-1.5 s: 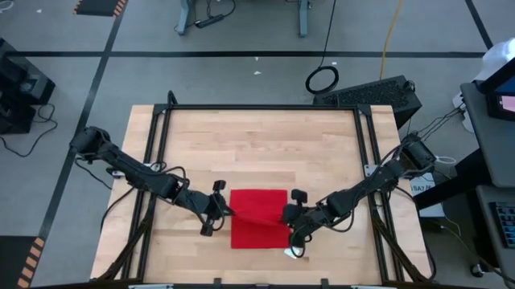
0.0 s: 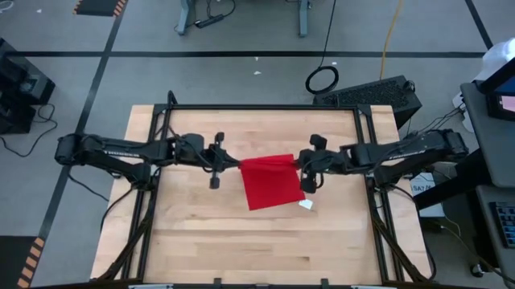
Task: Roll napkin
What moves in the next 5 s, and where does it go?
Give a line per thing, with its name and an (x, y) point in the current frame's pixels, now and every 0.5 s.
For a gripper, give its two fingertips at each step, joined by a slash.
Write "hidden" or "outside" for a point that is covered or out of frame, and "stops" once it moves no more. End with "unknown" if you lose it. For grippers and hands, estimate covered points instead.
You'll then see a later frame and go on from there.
red cloth napkin: (271, 181) (272, 184) (272, 187) (274, 189) (276, 191) (275, 192) (276, 193) (276, 194) (279, 194) stops
robot's left gripper: (242, 164)/(242, 164) (248, 173)/(248, 173) (248, 186)/(248, 187) (252, 198)/(252, 199) (254, 202)/(254, 203) (252, 203)/(252, 204) (252, 207)/(252, 208) (252, 207)/(252, 208) (252, 208)/(250, 213) (258, 212)/(255, 220) (275, 226)/(273, 236)
robot's right gripper: (294, 163)/(294, 162) (294, 163)/(294, 163) (294, 173)/(294, 173) (299, 177)/(299, 177) (301, 183)/(301, 182) (301, 188)/(301, 188) stops

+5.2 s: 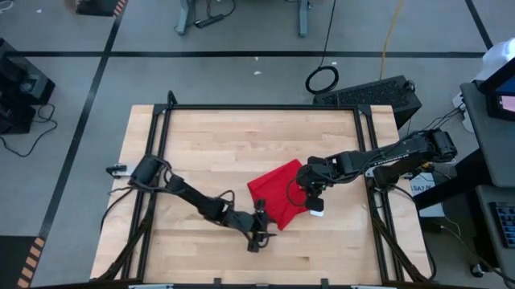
robot's left gripper: (278, 224)/(277, 235) (279, 220)/(278, 231) (280, 228)/(280, 228) (273, 214)/(273, 215) (250, 170)/(250, 170) (250, 175)/(252, 183) (259, 165)/(261, 175) (267, 165)/(271, 176) (270, 171)/(271, 178) (271, 176)/(271, 176) (262, 159)/(262, 159)
robot's right gripper: (303, 190)/(303, 190) (302, 188)/(302, 188) (301, 188)/(302, 188) (300, 187)/(300, 186) (288, 160)/(288, 160) (289, 166)/(289, 166) (297, 180)/(297, 180) (296, 180)/(296, 180) (296, 180)/(296, 179) (296, 180)/(296, 179) (296, 169)/(296, 168)

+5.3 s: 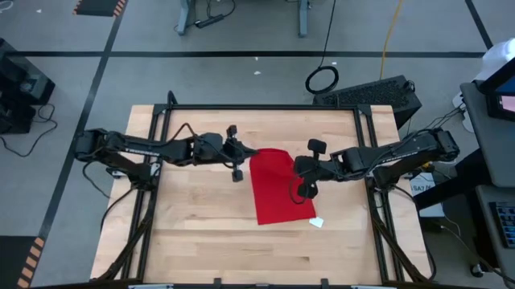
red cloth napkin: (279, 188) (281, 192) (283, 196) (283, 196) (283, 196) (283, 196) (283, 196) (283, 197) stops
robot's left gripper: (258, 153)/(258, 153) (257, 178)/(257, 178) (259, 189)/(259, 189) (258, 182)/(258, 182) (259, 185)/(259, 185) (257, 189)/(257, 189) (257, 190)/(257, 191) (257, 196)/(257, 197) (258, 197)/(258, 198) (258, 199)/(258, 200) (260, 198)/(259, 203)
robot's right gripper: (295, 167)/(295, 167) (299, 175)/(299, 175) (299, 183)/(300, 183) (299, 184)/(299, 184) (301, 190)/(301, 189) (301, 190)/(301, 190) (301, 193)/(301, 192) (301, 197)/(301, 197) stops

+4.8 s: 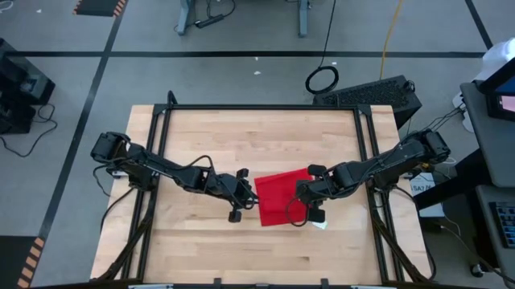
red cloth napkin: (286, 197) (288, 198) (289, 200) (290, 201) (290, 201) (290, 201) (290, 201) (279, 202) (274, 202) stops
robot's left gripper: (260, 199)/(259, 203) (260, 204)/(260, 212) (263, 209)/(263, 216) (265, 212)/(264, 218) (266, 208)/(268, 220) (269, 206)/(271, 217) (275, 204)/(275, 205) (263, 199)/(263, 199) (252, 200)/(251, 206) (243, 202)/(242, 214) (244, 198)/(244, 210)
robot's right gripper: (305, 198)/(305, 198) (304, 199)/(304, 198) (305, 207)/(306, 205) (315, 219)/(316, 209) (308, 218)/(311, 208) (302, 217)/(305, 207) (300, 215)/(303, 205) (303, 220)/(307, 211) (307, 219)/(313, 208) (303, 218)/(307, 208) (301, 214)/(303, 209)

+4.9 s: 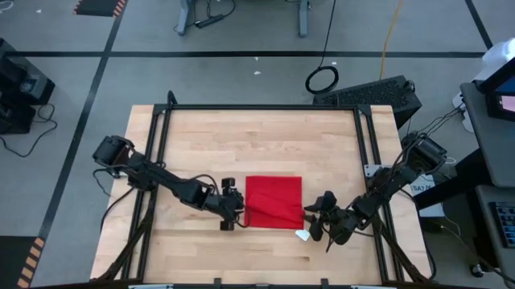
red cloth napkin: (274, 202) (274, 204) (274, 204) (274, 204) (274, 205) (274, 206) (274, 208) (273, 212) stops
robot's left gripper: (244, 199)/(244, 211) (246, 194)/(246, 206) (250, 196)/(251, 208) (251, 197)/(252, 209) (251, 197)/(252, 209) (248, 184)/(250, 196) (250, 197)/(250, 209) (246, 215)/(243, 226) (252, 209)/(250, 220) (252, 205)/(250, 212) (252, 208)/(251, 212)
robot's right gripper: (301, 216)/(304, 209) (299, 220)/(300, 218) (303, 229)/(308, 223) (299, 224)/(304, 217) (296, 225)/(298, 222) (296, 227)/(296, 227) (291, 234)/(291, 234) (289, 231)/(289, 231) (291, 236)/(291, 236) stops

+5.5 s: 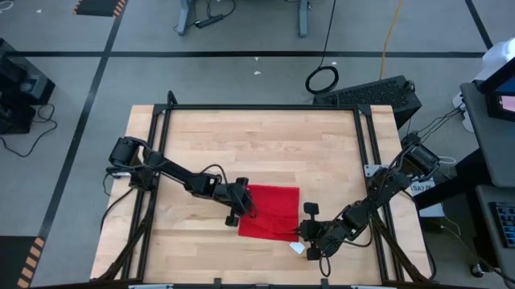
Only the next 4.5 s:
robot's left gripper: (253, 206)/(252, 211) (253, 207)/(252, 210) (250, 214)/(250, 215) (245, 229)/(245, 229) (239, 230)/(239, 233) (234, 234)/(233, 244) (234, 239)/(233, 251) (236, 244)/(236, 246) (236, 243)/(235, 251) (237, 239)/(237, 245)

